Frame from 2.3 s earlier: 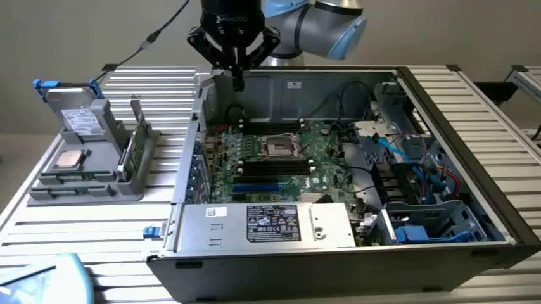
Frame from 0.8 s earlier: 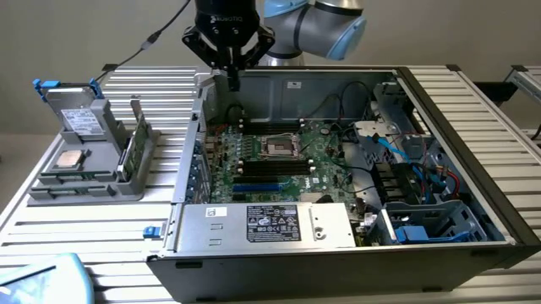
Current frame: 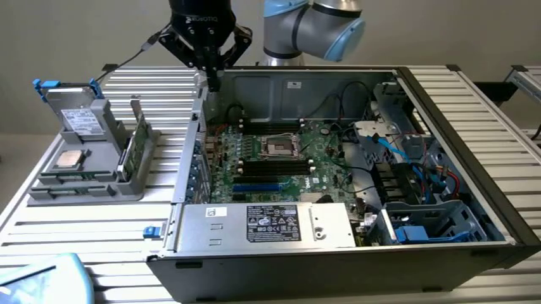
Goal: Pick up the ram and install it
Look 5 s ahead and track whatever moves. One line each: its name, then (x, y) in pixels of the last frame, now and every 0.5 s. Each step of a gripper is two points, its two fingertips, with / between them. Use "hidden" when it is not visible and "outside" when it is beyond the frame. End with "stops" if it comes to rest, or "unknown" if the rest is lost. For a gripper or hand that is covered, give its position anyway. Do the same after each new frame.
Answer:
gripper: (212, 87)/(212, 87) (197, 87)/(197, 87) (183, 88)/(183, 88) (172, 88)/(172, 88) (160, 89)/(160, 89) (146, 90)/(146, 90) (132, 90)/(132, 90) (117, 91)/(117, 91) (104, 91)/(104, 91) (91, 93)/(91, 93) (77, 96)/(77, 96)

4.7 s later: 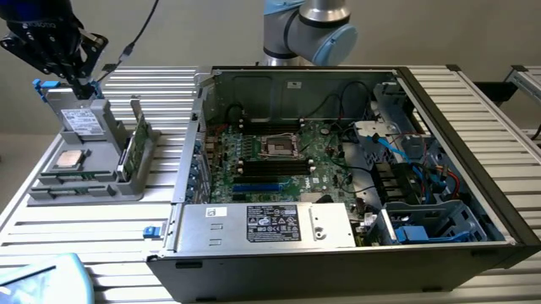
gripper: (85, 94)/(85, 94) (71, 97)/(71, 97) (58, 100)/(58, 100) (49, 102)/(49, 102) (48, 103)/(48, 103) (48, 103)/(48, 103) (48, 103)/(48, 103) (48, 103)/(48, 103) (49, 106)/(49, 106) stops

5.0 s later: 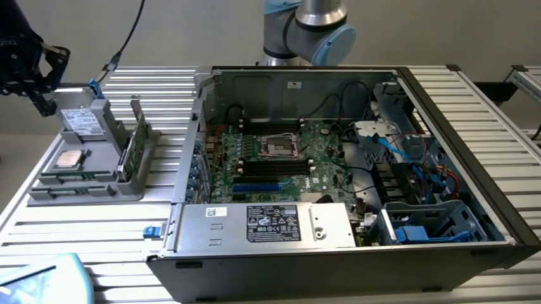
gripper: (50, 110)/(50, 110) (50, 111)/(50, 111) (50, 111)/(49, 111) (49, 112)/(49, 112) (49, 113)/(49, 113) (50, 115)/(49, 115) (51, 117)/(51, 117) (52, 119)/(52, 119) (53, 122)/(53, 122) (55, 125)/(55, 125) (56, 127)/(56, 128)

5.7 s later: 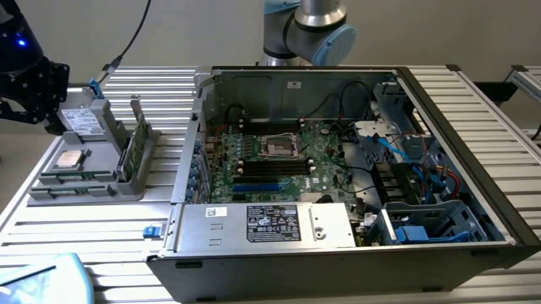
gripper: (57, 130)/(57, 130) (58, 132)/(58, 132) (59, 133)/(59, 133) (60, 134)/(60, 134) (59, 135)/(59, 135) (58, 135)/(58, 135) (52, 136)/(52, 136) (48, 136)/(48, 136) (48, 135)/(47, 137) (51, 131)/(45, 141) (51, 133)/(44, 145)

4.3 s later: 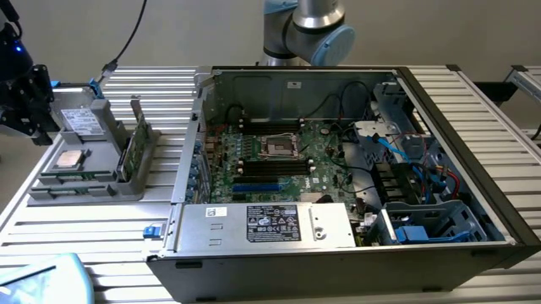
gripper: (50, 131)/(45, 140) (51, 132)/(45, 143) (49, 136)/(43, 148) (49, 141)/(43, 153) (50, 146)/(44, 158) (51, 151)/(45, 163) (52, 155)/(46, 167) (53, 160)/(48, 172) (55, 164)/(50, 176) (57, 167)/(52, 179) (59, 171)/(55, 183)

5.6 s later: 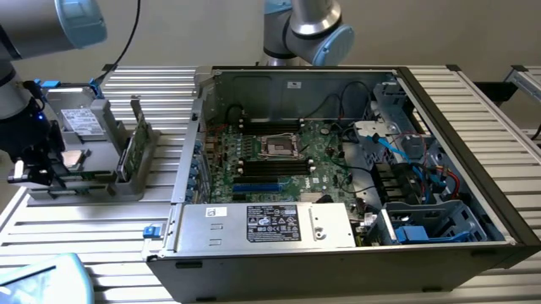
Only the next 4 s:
gripper: (62, 175)/(58, 187) (64, 178)/(60, 190) (67, 181)/(63, 193) (70, 183)/(67, 195) (72, 184)/(68, 196) (75, 185)/(71, 197) stops

